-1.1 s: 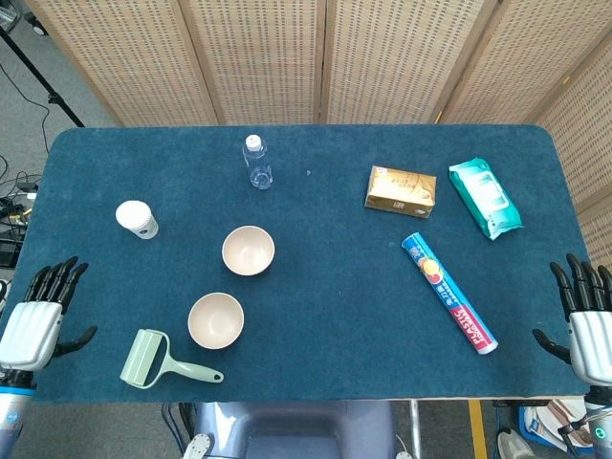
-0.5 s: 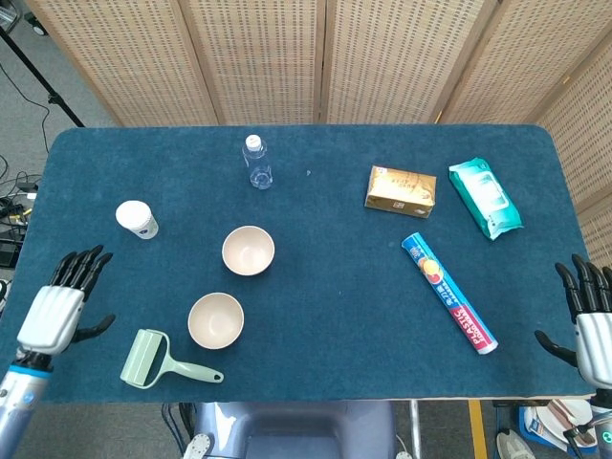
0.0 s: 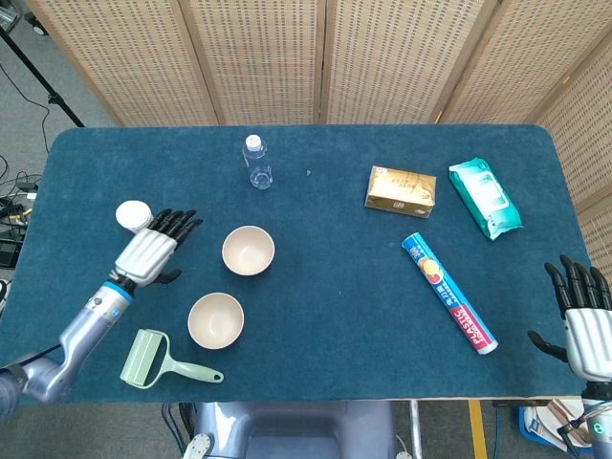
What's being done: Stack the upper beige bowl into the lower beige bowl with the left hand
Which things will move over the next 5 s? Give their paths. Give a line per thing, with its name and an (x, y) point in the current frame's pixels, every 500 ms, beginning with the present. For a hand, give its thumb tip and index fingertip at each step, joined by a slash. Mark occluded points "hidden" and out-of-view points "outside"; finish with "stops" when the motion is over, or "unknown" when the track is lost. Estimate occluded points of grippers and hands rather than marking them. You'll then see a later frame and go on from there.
beige bowl: (248, 251) (248, 251) (248, 251) (242, 246) (234, 242) (212, 288) (203, 315) (206, 315) (208, 318) (210, 319) (214, 319)
left hand: (180, 273)/(202, 221) (216, 266)/(229, 246) (225, 268)/(232, 256) (223, 267)/(226, 262) (211, 264)/(214, 259) (187, 308)/(190, 304) (178, 336)/(181, 332) (180, 336)/(184, 332) (183, 338)/(187, 334) (184, 339)/(190, 333) (181, 342)/(200, 322)

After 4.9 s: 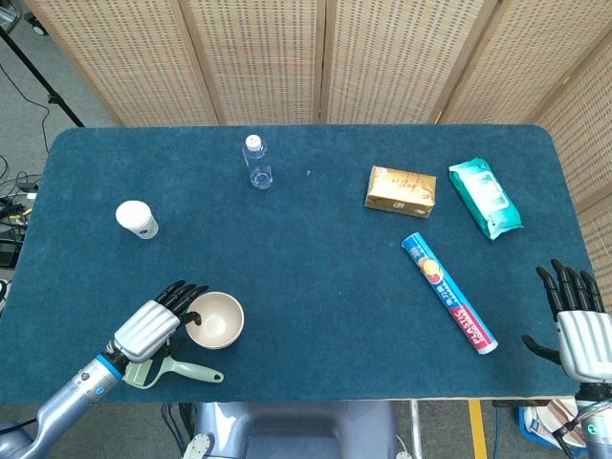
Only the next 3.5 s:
left hand: (184, 340)/(199, 323) (167, 355)/(197, 316) (154, 372)/(191, 318) (155, 376)/(193, 328) (157, 378)/(194, 334) (160, 380)/(195, 336) (153, 381)/(191, 330) (142, 381)/(183, 319)

